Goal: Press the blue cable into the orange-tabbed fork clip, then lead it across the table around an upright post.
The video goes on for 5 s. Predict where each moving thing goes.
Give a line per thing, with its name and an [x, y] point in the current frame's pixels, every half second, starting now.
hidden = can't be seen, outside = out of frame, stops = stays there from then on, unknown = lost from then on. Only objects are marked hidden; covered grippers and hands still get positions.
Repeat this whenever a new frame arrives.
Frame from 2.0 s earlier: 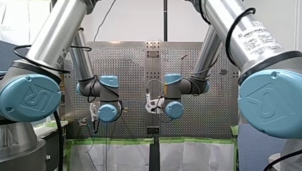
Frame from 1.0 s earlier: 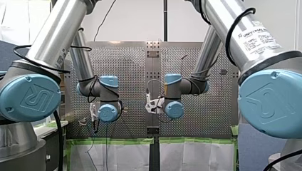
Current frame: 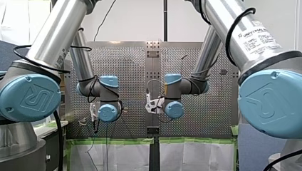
blue cable: [107, 132] [107, 132] [107, 132] [107, 132] [107, 132] [107, 132] [106, 135] [105, 135] [106, 137] [106, 138] [108, 134]
robot's left gripper: [119, 104] [119, 104] [119, 104] [119, 104] [119, 104] [119, 104] [117, 112] [117, 113] [117, 113] [119, 114] [116, 107]
robot's right gripper: [162, 101] [162, 101] [162, 101] [162, 101] [162, 101] [162, 101] [162, 101] [164, 102] [167, 118] [168, 123] [162, 110]

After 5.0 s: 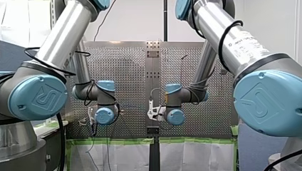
blue cable: [108, 134] [102, 136] [100, 136] [101, 135] [100, 136] [100, 136] [100, 136] [99, 135] [100, 134] stops
robot's left gripper: [116, 107] [109, 113] [106, 119] [110, 117] [105, 120] [105, 117] [105, 117] [105, 119] [107, 117] [107, 115] [105, 114]
robot's right gripper: [162, 110] [161, 115] [162, 115] [164, 114] [163, 117] [162, 118] [164, 116] [166, 116] [166, 113] [169, 111] [170, 111]

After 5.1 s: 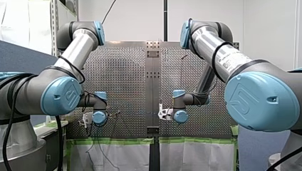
blue cable: [101, 133] [101, 133] [103, 133] [105, 133] [107, 133] [109, 133] stops
robot's left gripper: [104, 114] [106, 119] [108, 119] [111, 117] [112, 116] [113, 116] [120, 110] [125, 111] [125, 116] [125, 111] [125, 112]

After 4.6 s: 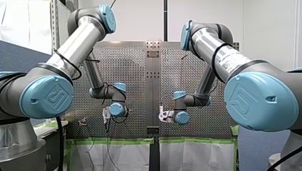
blue cable: [110, 132] [110, 132] [111, 132] [112, 131] [113, 128] [116, 124] [118, 121] [119, 119] [120, 117] [125, 113] [133, 110]
robot's left gripper: [125, 112] [125, 112] [126, 109] [126, 109] [129, 102] [132, 92] [136, 83] [137, 74] [137, 67] [140, 59] [145, 49]
robot's right gripper: [171, 114] [171, 115] [171, 115] [171, 115] [170, 110] [170, 98] [169, 84] [170, 70] [170, 55] [173, 43] [180, 42]

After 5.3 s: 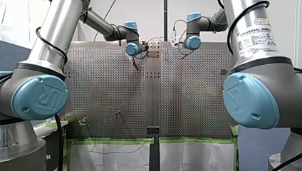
blue cable: [139, 108] [141, 109] [142, 109] [144, 110] [144, 110] [146, 108] [148, 105] [149, 103] [150, 102] [150, 100] [151, 98]
robot's left gripper: [146, 46] [148, 47] [155, 52] [158, 59] [157, 64] [157, 64] [156, 65] stops
robot's right gripper: [184, 42] [190, 43] [200, 44] [202, 49] [200, 65] [198, 77] [199, 88] [202, 101] [204, 113] [208, 123] [210, 137]

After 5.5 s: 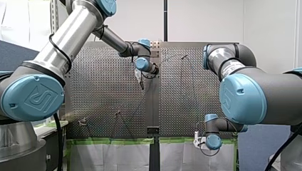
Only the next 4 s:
robot's left gripper: [157, 70] [156, 74] [153, 72] [157, 74] [162, 67] [172, 52] [177, 45] [178, 50] [177, 57]

